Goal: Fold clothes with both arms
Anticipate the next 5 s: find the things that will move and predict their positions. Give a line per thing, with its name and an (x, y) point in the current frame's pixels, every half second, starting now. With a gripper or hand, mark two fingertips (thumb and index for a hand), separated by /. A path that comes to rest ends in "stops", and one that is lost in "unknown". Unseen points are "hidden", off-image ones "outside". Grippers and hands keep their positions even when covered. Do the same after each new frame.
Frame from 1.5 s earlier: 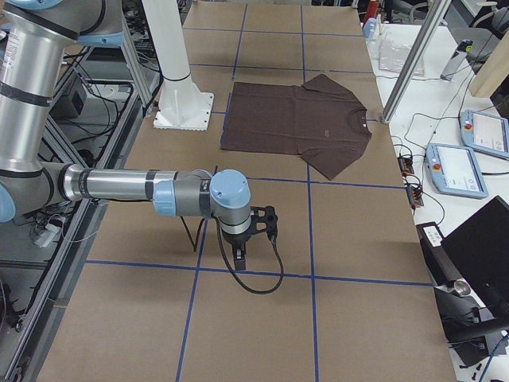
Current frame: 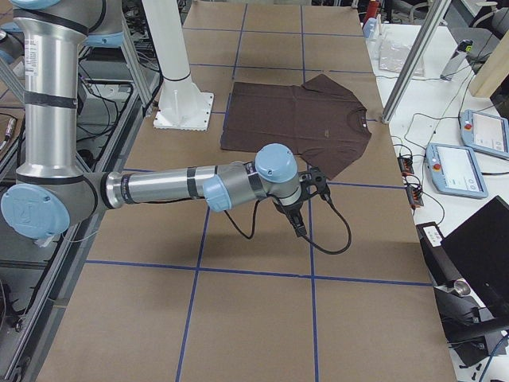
robot's right gripper: (289, 205)/(299, 231) (321, 171)/(329, 194) (337, 153)/(340, 172) (334, 161)/(335, 174) (330, 167)/(332, 178) (329, 170)/(331, 180) (330, 172)/(331, 180) (333, 171)/(333, 171) (339, 151)/(339, 152) (335, 136)/(335, 136) (333, 134)/(332, 135)

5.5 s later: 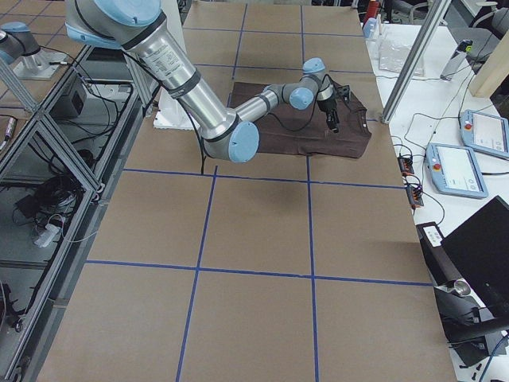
robot's left gripper: outside outside/(308, 6) (324, 22)/(318, 28) (326, 43)/(326, 48) (326, 64)/(327, 68) (324, 70)/(324, 74) (322, 73)/(322, 77) stops
robot's right gripper: (337, 124)/(337, 132) (350, 123)/(355, 138) (355, 154)/(365, 173) (345, 176)/(357, 198) stops

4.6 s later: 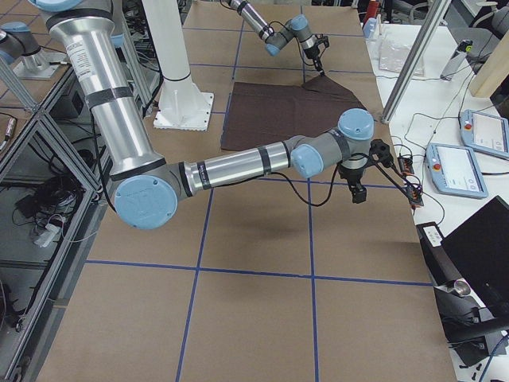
robot's left gripper: (323, 77)/(323, 77) (322, 76)/(322, 79) (322, 75)/(322, 79) (322, 76)/(322, 79) (323, 77)/(323, 78) (327, 79)/(327, 79) (327, 86)/(327, 87) (324, 85)/(325, 90) (314, 73)/(311, 81) (294, 66)/(290, 71) (265, 68)/(262, 72)
robot's right gripper: (344, 179)/(355, 201) (344, 178)/(356, 200) (344, 179)/(355, 201) (343, 180)/(355, 202) (343, 180)/(354, 202) (343, 180)/(354, 202) (343, 180)/(354, 202) (343, 176)/(353, 198) (330, 157)/(332, 178) (290, 138)/(287, 156) (253, 129)/(246, 146)

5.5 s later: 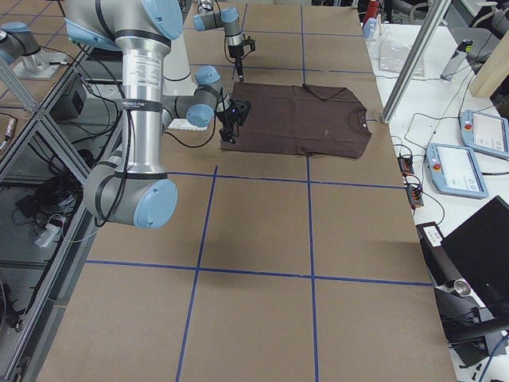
robot's right gripper: (241, 127)/(234, 143) (241, 126)/(234, 143) (241, 126)/(233, 143) (241, 126)/(233, 143) (241, 126)/(233, 143) (241, 126)/(233, 142) (241, 126)/(234, 142) (240, 126)/(233, 142) (237, 127)/(231, 138) (232, 130)/(225, 140) (228, 138)/(221, 147)

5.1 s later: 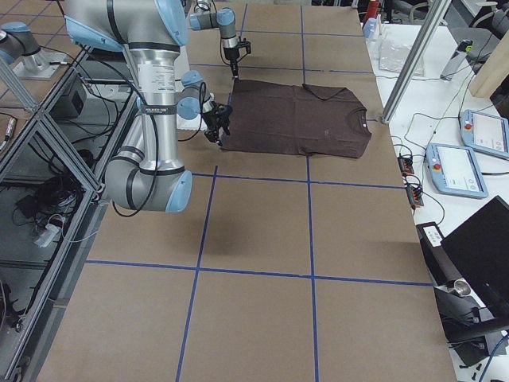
robot's left gripper: (237, 83)/(237, 83) (237, 83)/(237, 83) (237, 83)/(237, 83) (237, 82)/(237, 82) (234, 74)/(234, 74) (225, 47)/(225, 47) (251, 44)/(251, 44) (288, 55)/(288, 55) (306, 67)/(306, 68) (312, 78)/(312, 78) (313, 79)/(313, 79)
robot's right gripper: (228, 139)/(220, 149) (228, 142)/(221, 152) (227, 145)/(222, 152) (225, 148)/(225, 149) (226, 134)/(225, 135) (217, 106)/(217, 107) (238, 100)/(238, 100) (283, 114)/(282, 114) (313, 128)/(313, 129) (319, 138)/(318, 138) (319, 142)/(319, 143)

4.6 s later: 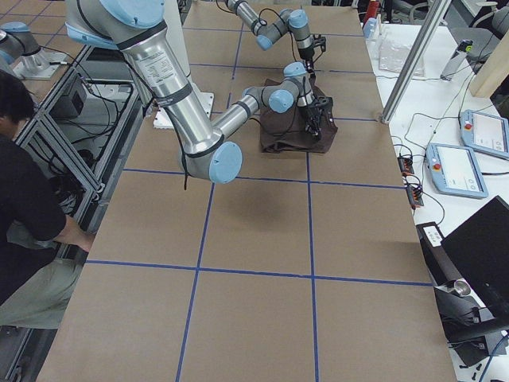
dark brown T-shirt: (298, 117) (298, 117) (298, 117) (298, 117) (298, 117) (298, 117) (299, 112) (300, 108) (308, 102) (317, 97) (320, 95)
human hand: (94, 236)/(92, 247) (98, 229)/(95, 240) (102, 221)/(98, 233) outside outside outside outside (41, 351)/(37, 362) outside outside outside
robot's left gripper: (313, 79)/(313, 79) (313, 79)/(313, 79) (312, 69)/(310, 75) (290, 61)/(287, 68) (270, 77)/(270, 81) (266, 83)/(266, 86) (265, 85)/(265, 85) (281, 76)/(281, 76) (319, 69)/(319, 69) (342, 62)/(342, 62) (336, 54)/(334, 62)
robot's right gripper: (319, 139)/(319, 139) (319, 143)/(319, 143) (321, 136)/(318, 144) (321, 129)/(317, 143) (321, 129)/(317, 143) (321, 129)/(317, 143) (321, 129)/(317, 143) (321, 129)/(317, 143) (321, 127)/(317, 141) (319, 122)/(314, 136) (318, 110)/(312, 123)

